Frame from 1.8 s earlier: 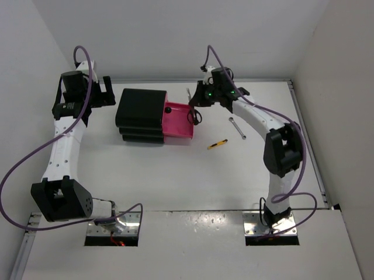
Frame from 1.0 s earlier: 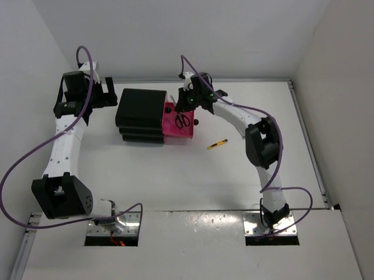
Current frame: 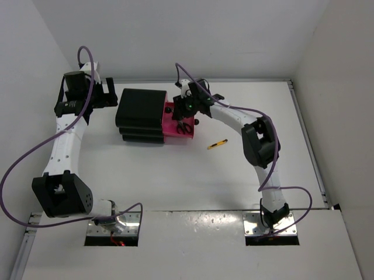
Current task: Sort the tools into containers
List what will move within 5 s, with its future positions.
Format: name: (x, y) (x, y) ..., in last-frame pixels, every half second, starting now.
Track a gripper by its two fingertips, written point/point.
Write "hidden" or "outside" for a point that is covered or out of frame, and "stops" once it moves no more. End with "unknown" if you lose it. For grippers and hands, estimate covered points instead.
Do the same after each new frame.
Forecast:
black-handled scissors: (182, 122) (182, 122) (182, 122) (182, 122) (182, 122) (179, 122) (167, 121) hidden hidden hidden hidden
pink drawer with black knob: (178, 120) (178, 120) (178, 120) (178, 120) (178, 120) (175, 120) (162, 118) (152, 117) stops
robot's left gripper: (94, 98)/(116, 97) (96, 94)/(117, 94) (97, 105)/(118, 103) (102, 108)/(121, 107) (111, 109)/(127, 108) (114, 110)/(129, 108) (115, 112)/(130, 110) (118, 112)/(132, 110) (118, 112)/(132, 110) (97, 94)/(117, 93) (120, 98)/(140, 102)
robot's right gripper: (174, 117)/(180, 115) (206, 94)/(212, 92) (217, 129)/(221, 121) (209, 124)/(210, 115) (201, 126)/(201, 116) (193, 127)/(193, 116) (179, 124)/(179, 113) (167, 123)/(168, 113) (166, 122)/(167, 112) (188, 115)/(193, 108) (175, 106)/(179, 111)

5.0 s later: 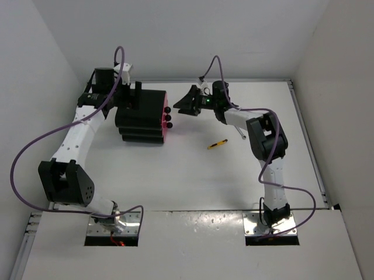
pink drawer with black knob: (150, 108) (150, 108) (150, 108) (158, 110) (171, 111) (173, 112) stops
robot's left gripper: (120, 98)/(140, 102) (118, 99)/(139, 103) (121, 105)/(140, 108) (120, 104)/(140, 108) (120, 104)/(140, 108) (121, 89)/(140, 93) (123, 83)/(142, 87) (111, 90)/(129, 91) (110, 97)/(128, 98) stops
robot's right gripper: (175, 106)/(179, 111) (169, 108)/(171, 114) (166, 109)/(167, 112) (177, 111)/(178, 113) (188, 109)/(190, 116) (219, 106)/(226, 100) (228, 138)/(227, 128) (221, 153)/(217, 144) (219, 150)/(216, 142) (220, 147)/(217, 140) (218, 147)/(215, 140)

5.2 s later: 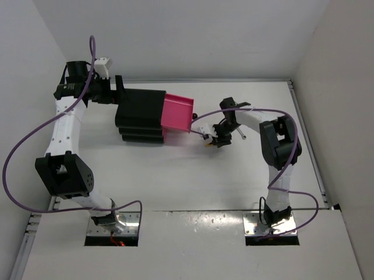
yellow utility knife: (216, 143) (216, 143) (216, 142) (202, 121) (194, 118) (187, 115) stops
robot's left gripper: (111, 98)/(128, 99) (109, 98)/(127, 99) (109, 97)/(127, 98) (110, 96)/(127, 97) (111, 98)/(128, 98) (117, 98)/(133, 98) (129, 100)/(145, 102) (131, 102)/(148, 105) stops
robot's right gripper: (218, 146)/(215, 139) (217, 143)/(216, 140) (225, 154)/(224, 154) (200, 112)/(200, 111) (177, 101)/(177, 101) (174, 104)/(179, 104) (215, 96)/(216, 99) (201, 114)/(201, 118) (201, 119)/(201, 126) (196, 116)/(196, 123) (193, 120)/(193, 122)

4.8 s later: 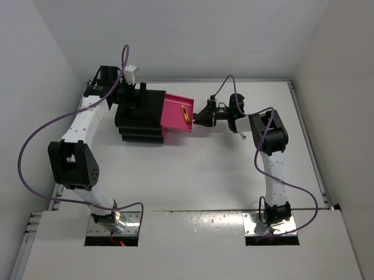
black drawer cabinet: (141, 116) (141, 116) (141, 116) (141, 116) (141, 116) (141, 116) (141, 116) (141, 116) (153, 117) (170, 118) (170, 118)
pink drawer with black knob: (151, 117) (151, 117) (151, 117) (151, 117) (151, 117) (151, 117) (151, 117) (151, 117) (161, 118) (178, 119) (178, 119)
pink drawer with black knob: (177, 113) (173, 112) (164, 110) (155, 109) (150, 109) (150, 108) (150, 108) (150, 108) (160, 109) (177, 111) (178, 111)
robot's left gripper: (131, 101)/(148, 105) (131, 101)/(148, 105) (131, 101)/(148, 105) (132, 101)/(149, 105) (132, 100)/(149, 105) (132, 100)/(149, 105) (119, 98)/(138, 101) (92, 106)/(112, 106) (107, 117)/(125, 120) (131, 121)/(145, 127) (122, 107)/(139, 113)
robot's right gripper: (193, 119)/(193, 122) (192, 118)/(192, 120) (179, 119)/(179, 121) (169, 122)/(169, 124) (163, 118)/(163, 123) (165, 120)/(165, 125) (196, 91)/(201, 92) (222, 111)/(235, 105) (239, 125)/(252, 118) (248, 127)/(259, 121) (238, 123)/(244, 119)

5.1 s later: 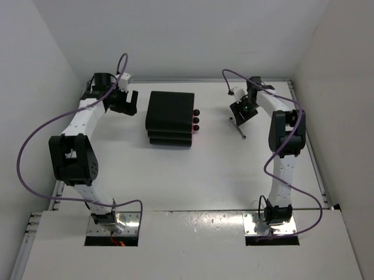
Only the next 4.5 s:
silver wrench: (237, 128) (237, 128) (236, 129) (235, 129) (234, 118) (190, 88) (174, 101) (172, 104) stops
robot's left gripper: (119, 106)/(136, 111) (112, 112)/(130, 116) (112, 115)/(129, 119) (111, 115)/(128, 118) (110, 113)/(128, 116) (110, 113)/(128, 116) (111, 118)/(128, 120) (111, 120)/(128, 122) (112, 118)/(129, 120) (105, 109)/(124, 111)
robot's right gripper: (238, 125)/(245, 120) (237, 128)/(243, 124) (235, 130)/(241, 126) (236, 131)/(236, 130) (237, 110)/(238, 110) (190, 88)/(190, 88) (175, 103)/(175, 103) (171, 105)/(171, 105) (167, 108)/(175, 99) (247, 86)/(264, 80)

